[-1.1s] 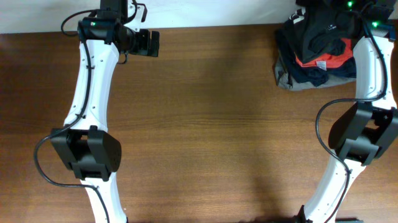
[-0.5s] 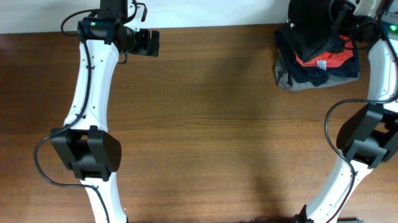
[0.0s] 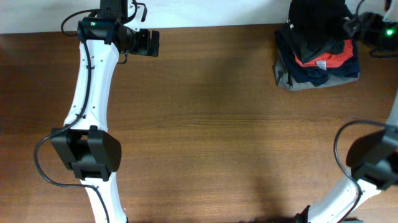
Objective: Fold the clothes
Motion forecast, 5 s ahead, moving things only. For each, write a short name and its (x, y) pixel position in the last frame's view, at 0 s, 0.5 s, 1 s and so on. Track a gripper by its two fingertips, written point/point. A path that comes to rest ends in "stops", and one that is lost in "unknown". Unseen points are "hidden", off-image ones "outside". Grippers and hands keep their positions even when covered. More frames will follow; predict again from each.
robot's right gripper: (345, 24)/(360, 31) outside (311, 18)/(338, 13) (306, 34)/(330, 34) (310, 34)/(333, 35) outside outside/(330, 2) outside/(339, 6) (339, 31)/(383, 43) (304, 117)/(336, 126) (293, 133)/(323, 140)

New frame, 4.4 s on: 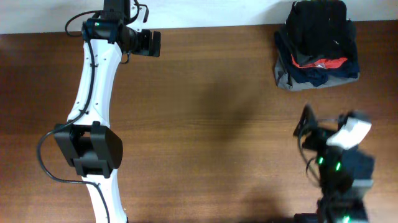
robot's left gripper: (130, 43)/(159, 46) (131, 43)/(160, 46) (131, 43)/(160, 46) (132, 43)/(161, 46) (134, 22)/(168, 28) (105, 27)/(144, 32) (106, 110)/(142, 114) (101, 134)/(135, 135) (100, 141)/(135, 142) stops
robot's right gripper: (307, 108)/(340, 117) (296, 131)/(326, 139) (292, 133)/(322, 139) stops

